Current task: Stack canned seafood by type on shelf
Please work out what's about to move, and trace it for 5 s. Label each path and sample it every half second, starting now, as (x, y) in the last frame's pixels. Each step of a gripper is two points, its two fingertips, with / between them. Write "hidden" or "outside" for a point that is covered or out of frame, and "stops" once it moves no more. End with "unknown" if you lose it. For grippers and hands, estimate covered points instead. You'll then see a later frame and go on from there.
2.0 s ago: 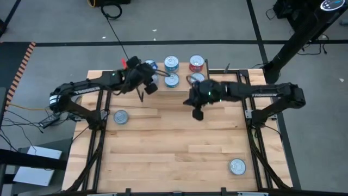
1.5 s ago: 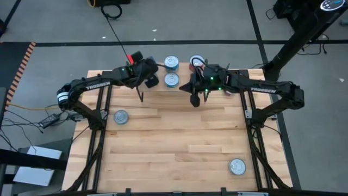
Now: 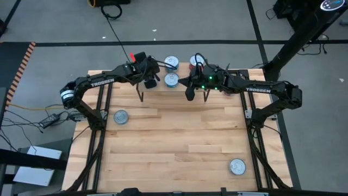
dark blue seafood can: (151, 64) (152, 68) (154, 72) (155, 74) (155, 73) (154, 71) (152, 67) (150, 63) stops
dark blue seafood can: (151, 82) (153, 94) (154, 106) (155, 112) (154, 115) stops
robot's left gripper: (149, 64)/(152, 71) (150, 67)/(151, 70) (158, 75)/(158, 75) (161, 80)/(161, 80) (158, 86)/(158, 86) (156, 80)/(156, 80) (154, 72)/(154, 72) (155, 72)/(155, 72) (162, 98)/(162, 98) (157, 112)/(157, 112) (151, 110)/(151, 110)
robot's right gripper: (178, 81)/(178, 81) (178, 82)/(178, 82) (177, 84)/(177, 84) (177, 84)/(177, 84) (177, 84)/(177, 84) (177, 83)/(177, 83) (177, 83)/(177, 83) (177, 83)/(177, 83) (178, 92)/(178, 92) (179, 112)/(179, 112) (168, 126)/(168, 126)

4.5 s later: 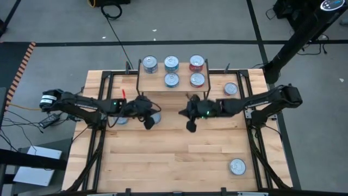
dark blue seafood can: (154, 117) (154, 117) (154, 117) (155, 118) (159, 125) (160, 125) (160, 125) (160, 126) (160, 129) (160, 135) (159, 138)
robot's left gripper: (157, 112)/(157, 112) (151, 110)/(151, 110) (153, 115)/(153, 115) (152, 109)/(152, 109) (160, 119)/(160, 119) (160, 114)/(160, 114) (160, 117)/(160, 117) (162, 120)/(162, 120) (162, 125)/(162, 125) (163, 129)/(163, 129) (162, 131)/(162, 131)
robot's right gripper: (179, 112)/(179, 112) (168, 126)/(168, 126) (166, 124)/(166, 124) (167, 124)/(167, 124) (168, 124)/(168, 124) (170, 131)/(171, 131) (163, 137)/(163, 137) (162, 132)/(162, 132) (161, 122)/(161, 122) (161, 122)/(161, 122) (165, 132)/(165, 131)

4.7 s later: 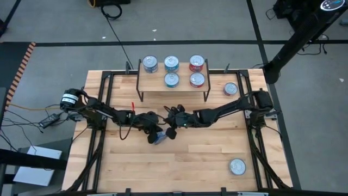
robot's left gripper: (163, 130)/(163, 130) (158, 132)/(158, 132) (156, 142)/(156, 142) (157, 146)/(157, 146) (154, 141)/(154, 143) (156, 139)/(156, 139) (155, 139)/(155, 140) (155, 136)/(154, 143) (157, 133)/(155, 141) (159, 132)/(157, 141) (156, 132)/(154, 140)
robot's right gripper: (163, 121)/(164, 121) (165, 140)/(165, 140) (163, 139)/(163, 139) (162, 135)/(162, 135) (166, 149)/(166, 149) (163, 149)/(163, 149) (165, 142)/(166, 142) (165, 139)/(165, 138) stops

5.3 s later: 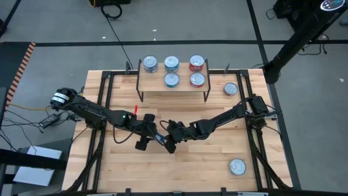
dark blue seafood can: (160, 139) (157, 122) (153, 101) (150, 83) (151, 81) stops
robot's left gripper: (156, 132)/(154, 140) (155, 132)/(154, 138) (149, 97)/(151, 103) (147, 79)/(149, 84) (150, 78)/(151, 83) (147, 82)/(149, 90) (145, 80)/(147, 86) (153, 82)/(153, 84) (162, 79)/(162, 79) (158, 78)/(158, 78) (156, 80)/(156, 80)
robot's right gripper: (164, 138)/(164, 138) (164, 138)/(165, 138) (171, 129)/(172, 129) (173, 127)/(173, 127) (173, 128)/(173, 128) (173, 129)/(173, 128) (175, 126)/(175, 126) (176, 122)/(177, 122) (181, 119)/(181, 119) (191, 111)/(191, 111) (202, 102)/(202, 102)

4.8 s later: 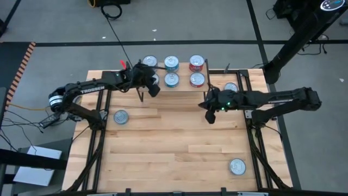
red seafood can: (231, 89) hidden hidden (231, 89) (231, 89) (230, 92) (230, 99) (221, 113) (207, 125) stops
robot's left gripper: (156, 80)/(156, 80) (154, 80)/(154, 80) (160, 80)/(160, 80) (171, 80)/(171, 80) (171, 75)/(171, 75) (171, 76)/(171, 76) (171, 78)/(171, 78) (171, 78)/(171, 78) (170, 79)/(170, 79) stops
robot's right gripper: (198, 106)/(198, 106) (206, 97)/(206, 97) (214, 90)/(214, 90) (229, 88)/(229, 88) (231, 90)/(231, 90) (231, 95)/(231, 95) (229, 105)/(229, 105) (219, 118)/(219, 118) (205, 130)/(205, 130) (204, 135)/(206, 131) (202, 133)/(204, 129)

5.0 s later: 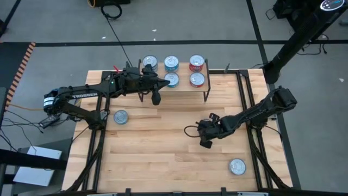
red seafood can: (206, 126) hidden (204, 134) (204, 133) (203, 133) (198, 142) (196, 165) (198, 165) (198, 165) (192, 161) (184, 156)
robot's left gripper: (170, 82)/(170, 82) (170, 82)/(170, 82) (170, 82)/(170, 82) (169, 83)/(169, 83) (169, 84)/(169, 84) (169, 84)/(169, 84) (170, 85)/(170, 85) (172, 103)/(172, 103) (169, 118)/(169, 118) (174, 128)/(174, 128) (175, 135)/(175, 135)
robot's right gripper: (202, 133)/(204, 129) (202, 136)/(202, 135) (199, 141)/(199, 140) (206, 143)/(206, 139) (205, 141)/(205, 141) (200, 143)/(200, 143) (197, 133)/(197, 133) (201, 156)/(202, 155) (214, 170)/(214, 170) (201, 170)/(201, 170) (190, 156)/(190, 155)

